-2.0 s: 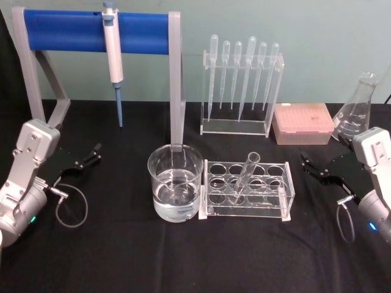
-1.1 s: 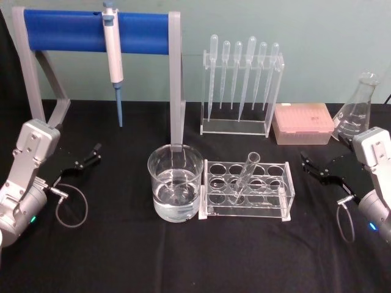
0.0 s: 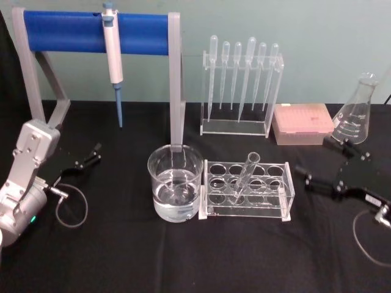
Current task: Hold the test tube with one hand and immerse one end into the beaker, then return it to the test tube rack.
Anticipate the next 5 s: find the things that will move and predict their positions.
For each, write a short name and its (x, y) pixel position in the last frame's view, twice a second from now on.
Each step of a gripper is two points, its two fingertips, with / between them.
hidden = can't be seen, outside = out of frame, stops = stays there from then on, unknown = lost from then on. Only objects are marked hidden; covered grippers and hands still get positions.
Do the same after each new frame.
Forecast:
glass test tube: (244, 179) (244, 179) (244, 179) (244, 179) (244, 179) (245, 179) (246, 174) (249, 155) (252, 136) (255, 120) (255, 120)
robot's right gripper: (297, 175)/(323, 146) (267, 210)/(285, 173) (240, 198)/(258, 163) (233, 188)/(253, 156) (235, 184)/(250, 159) (241, 177)/(247, 166) (242, 175)/(247, 167) (243, 146)/(248, 137) (249, 119)/(254, 110) (252, 112)/(257, 104) (252, 112)/(257, 104)

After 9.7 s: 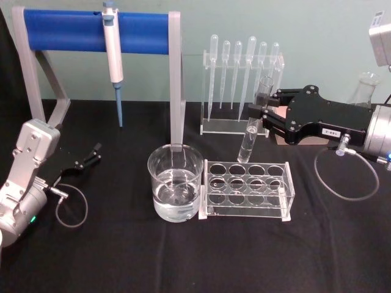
glass test tube: (255, 120) (255, 120) (255, 120) (255, 120) (255, 120) (255, 120) (255, 120) (254, 120) (252, 119) (230, 107) (207, 107)
robot's right gripper: (252, 113)/(257, 104) (252, 113)/(257, 104) (252, 113)/(257, 104) (252, 113)/(257, 104) (252, 113)/(257, 104) (252, 113)/(257, 104) (252, 113)/(257, 104) (252, 113)/(257, 104) (252, 113)/(257, 104) (229, 97)/(234, 87) (200, 97)/(205, 87)

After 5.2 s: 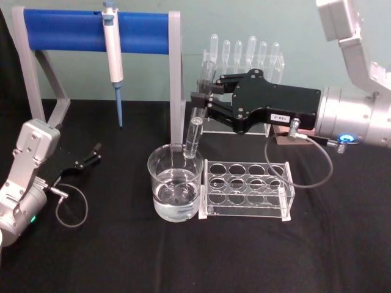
glass test tube: (199, 110) (188, 120) (181, 132) (182, 148) (182, 160) (183, 167) stops
robot's right gripper: (195, 102)/(200, 92) (180, 113)/(185, 103) (174, 129)/(178, 119) (176, 144)/(180, 134) (177, 155)/(181, 146) (178, 164)/(182, 155) stops

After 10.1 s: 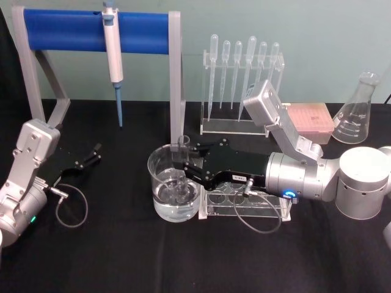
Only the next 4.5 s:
glass test tube: (183, 170) (183, 170) (183, 170) (183, 168) (185, 149) (198, 117) (234, 110) (255, 132) (250, 147) (248, 154)
robot's right gripper: (177, 165)/(182, 157) (177, 165)/(182, 157) (177, 165)/(182, 157) (177, 165)/(182, 157) (180, 143)/(185, 134) (194, 102)/(199, 93) (237, 104)/(243, 94) (254, 125)/(259, 116) (249, 140)/(254, 132) (247, 147)/(252, 139)

